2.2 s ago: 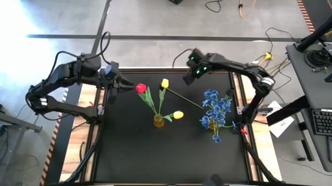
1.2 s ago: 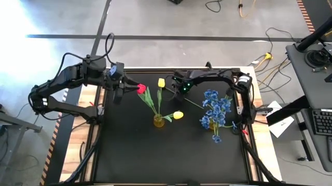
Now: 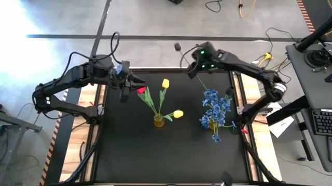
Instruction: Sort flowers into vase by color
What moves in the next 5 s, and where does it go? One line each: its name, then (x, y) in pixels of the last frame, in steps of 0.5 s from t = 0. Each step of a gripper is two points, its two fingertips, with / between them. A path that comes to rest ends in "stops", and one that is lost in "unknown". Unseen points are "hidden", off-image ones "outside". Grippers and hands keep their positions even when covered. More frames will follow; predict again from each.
black tulip with long stem: (190, 67) (196, 70) (212, 86) (233, 103) (235, 105) (228, 106) (221, 107) (218, 109) stops
left gripper: (146, 82)/(145, 86) (150, 84)/(149, 88) (157, 87)/(155, 91) (168, 85)/(166, 88) (174, 80)/(173, 83) (175, 79)/(174, 81) (175, 78)/(174, 81) (165, 79)/(163, 81) (157, 80)/(156, 83) (144, 78)/(143, 82) (133, 79)/(132, 83)
right gripper: (187, 70)/(190, 70) (194, 74)/(195, 75) (210, 83)/(210, 85) (231, 98)/(231, 100) (233, 105)/(233, 107) (225, 107)/(225, 109) (217, 108)/(217, 111) (221, 106)/(221, 111) (232, 91)/(233, 99) (245, 80)/(249, 88) (257, 72)/(263, 79)

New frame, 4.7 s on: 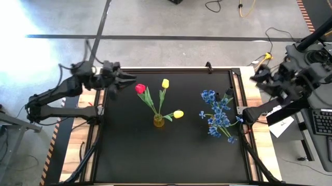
left gripper: (137, 77)/(136, 81) (132, 81)/(131, 85) (134, 88)/(133, 93) (135, 93)/(134, 98) (136, 98)/(135, 102) (134, 104)/(133, 108) (130, 115)/(128, 120) (128, 121)/(126, 126) stops
right gripper: (250, 78)/(255, 85) (257, 72)/(263, 80) (244, 85)/(248, 94) (235, 97)/(238, 106) (232, 99)/(235, 108) (230, 104)/(233, 114) (231, 112)/(237, 121) (236, 120)/(244, 130) (236, 126)/(244, 135) (232, 134)/(241, 139) (228, 141)/(237, 143)

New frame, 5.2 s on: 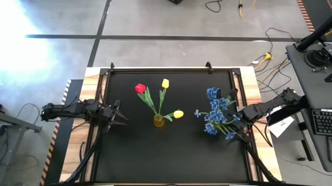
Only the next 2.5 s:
left gripper: (129, 119)/(127, 124) (128, 112)/(127, 117) (131, 111)/(130, 116) (132, 112)/(131, 117) stops

